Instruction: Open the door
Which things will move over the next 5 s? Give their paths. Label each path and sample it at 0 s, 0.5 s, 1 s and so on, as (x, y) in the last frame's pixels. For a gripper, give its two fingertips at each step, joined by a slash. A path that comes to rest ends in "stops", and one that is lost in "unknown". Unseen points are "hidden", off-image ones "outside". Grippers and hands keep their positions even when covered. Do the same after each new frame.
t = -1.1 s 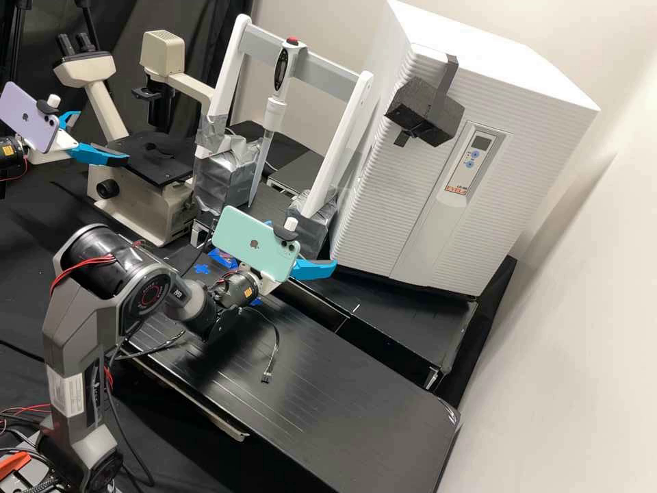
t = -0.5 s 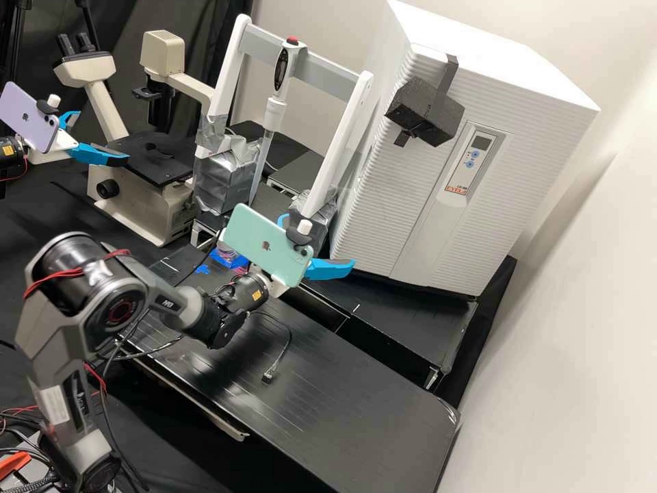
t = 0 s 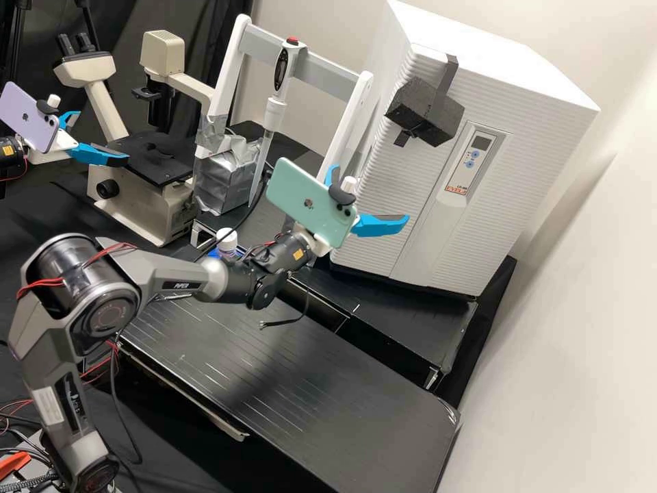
white incubator door: (454, 177) (454, 177) (454, 177) (454, 177) (454, 177) (454, 177) (454, 177) (455, 177) (460, 182) (472, 196) (488, 215)
right gripper: (340, 166)/(410, 217) (360, 155)/(424, 205) (366, 152)/(421, 196) (366, 152)/(416, 191) (368, 156)/(413, 188) (370, 159)/(404, 182) (372, 161)/(400, 179) (372, 163)/(400, 180) (377, 175)/(402, 190) (382, 197)/(404, 213) (376, 221)/(399, 244)

